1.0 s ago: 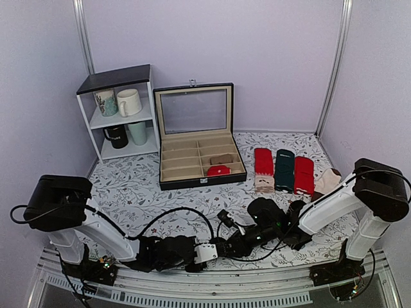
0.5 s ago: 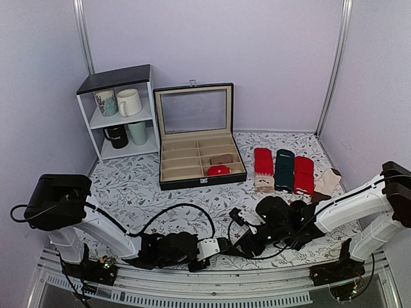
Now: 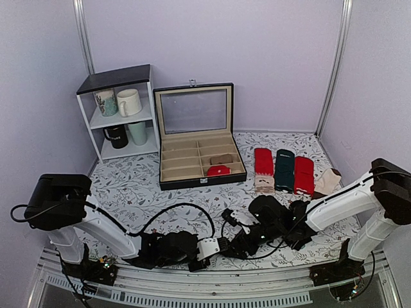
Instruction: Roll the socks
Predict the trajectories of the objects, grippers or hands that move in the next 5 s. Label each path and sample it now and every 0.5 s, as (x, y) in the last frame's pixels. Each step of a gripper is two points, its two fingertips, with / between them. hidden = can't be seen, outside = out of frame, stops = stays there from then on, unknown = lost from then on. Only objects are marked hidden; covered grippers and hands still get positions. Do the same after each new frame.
black rolled sock: (228, 252) (226, 251) (225, 246) (229, 209) (220, 162) (205, 164) (192, 165) (185, 170) (182, 171) stops
robot's left gripper: (217, 251)/(217, 252) (217, 251)/(217, 252) (203, 239)/(208, 257) (178, 206)/(194, 236) (166, 191)/(185, 218) (141, 174)/(165, 192) (138, 177)/(162, 192) (139, 183)/(162, 199) stops
robot's right gripper: (223, 254)/(232, 243) (221, 253)/(225, 248) (222, 250)/(224, 248) (233, 214)/(235, 212) (225, 160)/(226, 158) (212, 167)/(213, 164) (198, 169)/(198, 166) (190, 171)/(190, 168) (187, 173)/(187, 170) (185, 175)/(185, 172) (184, 177)/(183, 172)

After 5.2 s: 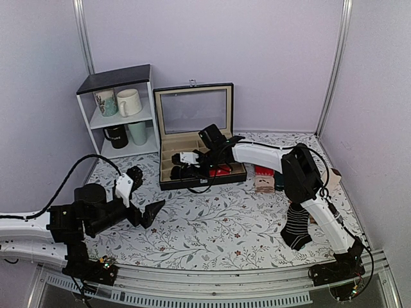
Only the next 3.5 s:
black rolled sock: (180, 173) (180, 175) (179, 183) stops
black compartment box with glass lid: (198, 138) (199, 139) (199, 144) stops
red rolled sock: (218, 171) (218, 172) (219, 180) stops
robot's left gripper: (142, 183)/(164, 202) (138, 174)/(160, 193) (134, 173)/(156, 191) (138, 176)/(160, 195) (138, 176)/(160, 196) (137, 177)/(160, 195) (137, 176)/(161, 194) (143, 177)/(165, 195)
robot's right gripper: (184, 178)/(183, 172) (185, 182)/(184, 175) (184, 189)/(183, 183) (184, 192)/(183, 181) (181, 190)/(181, 180) (178, 183)/(179, 172) (190, 161)/(201, 144) (246, 167)/(268, 162)

